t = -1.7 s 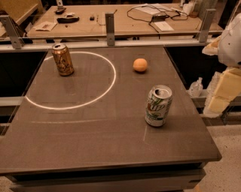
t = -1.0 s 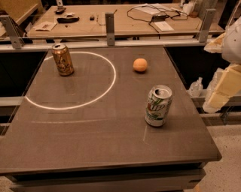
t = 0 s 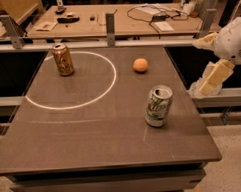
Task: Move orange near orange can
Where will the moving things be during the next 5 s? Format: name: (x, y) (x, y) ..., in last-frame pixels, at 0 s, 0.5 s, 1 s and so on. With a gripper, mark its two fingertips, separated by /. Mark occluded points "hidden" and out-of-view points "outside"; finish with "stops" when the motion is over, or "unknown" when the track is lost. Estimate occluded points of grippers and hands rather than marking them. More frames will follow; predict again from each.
robot gripper: (197, 96)/(194, 44) (185, 93)/(186, 46) (178, 91)/(182, 47) (174, 88)/(180, 46) (168, 86)/(179, 46) (163, 84)/(178, 48) (158, 83)/(174, 52) (152, 83)/(167, 54) (145, 83)/(160, 54) (139, 79)/(154, 53) (136, 76)/(147, 55)

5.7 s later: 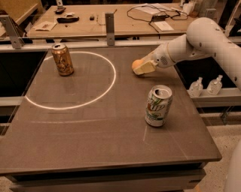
orange fruit: (139, 66) (134, 62) (125, 60) (123, 61) (112, 63) (101, 63) (93, 63) (86, 65) (80, 67) (75, 69) (75, 70)
robot gripper: (136, 72)/(139, 61) (130, 68)/(134, 57) (122, 66)/(126, 55) (120, 67)/(124, 57) (109, 70)/(113, 59) (98, 69)/(102, 58) (89, 70)/(94, 59) (83, 72)/(87, 60) (77, 74)/(81, 62) (72, 75)/(77, 63) (72, 77)/(76, 65)

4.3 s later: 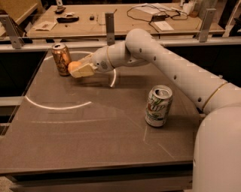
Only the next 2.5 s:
orange fruit: (75, 68) (75, 70) (74, 71) (73, 73) (73, 75) (72, 77)
robot gripper: (72, 75)/(77, 63) (72, 76)/(76, 65) (71, 78)/(76, 66) (72, 80)/(80, 63) (74, 83)/(84, 60) (75, 84)/(87, 59)

